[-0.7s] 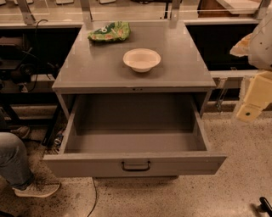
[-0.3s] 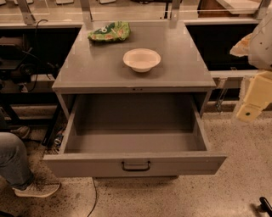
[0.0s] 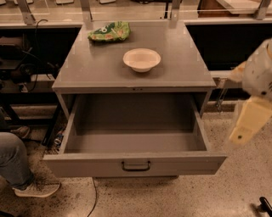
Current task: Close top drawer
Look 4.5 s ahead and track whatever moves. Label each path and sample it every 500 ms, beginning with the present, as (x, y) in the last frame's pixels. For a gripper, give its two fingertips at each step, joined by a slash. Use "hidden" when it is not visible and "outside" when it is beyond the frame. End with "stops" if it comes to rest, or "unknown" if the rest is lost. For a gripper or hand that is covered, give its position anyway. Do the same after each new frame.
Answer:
grey drawer with black handle: (135, 138) (135, 138) (135, 138) (135, 138) (135, 138) (135, 129) (135, 126) (135, 125) (135, 118) (135, 110)
robot gripper with yellow fingers: (231, 147)/(229, 77) (223, 187)/(226, 124) (220, 203)/(224, 143) (213, 202)/(217, 153) (197, 189)/(198, 173) (187, 172)/(186, 163) (184, 167)/(182, 160) (176, 159)/(174, 154) (170, 151)/(168, 145) (163, 139)/(161, 133)

